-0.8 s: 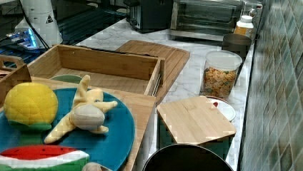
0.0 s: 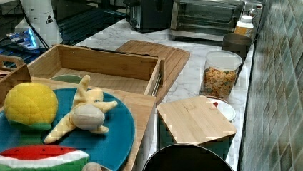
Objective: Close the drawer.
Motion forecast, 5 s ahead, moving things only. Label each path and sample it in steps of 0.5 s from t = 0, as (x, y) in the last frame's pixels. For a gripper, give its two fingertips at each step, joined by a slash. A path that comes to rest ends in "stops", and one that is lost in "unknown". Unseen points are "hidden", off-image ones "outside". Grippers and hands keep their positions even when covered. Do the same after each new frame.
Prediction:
wooden drawer with black handle: (98, 76) (98, 76) (98, 76) (98, 76) (98, 76) (98, 76) (98, 76) (98, 76) (94, 80) (89, 87) (80, 101)
black robot gripper: outside outside outside outside (148, 37)/(150, 36) (139, 47)/(141, 45) (130, 56)/(132, 54) (130, 56)/(132, 55) (123, 59)/(125, 58) (114, 64)/(116, 63) (104, 77)/(106, 75)

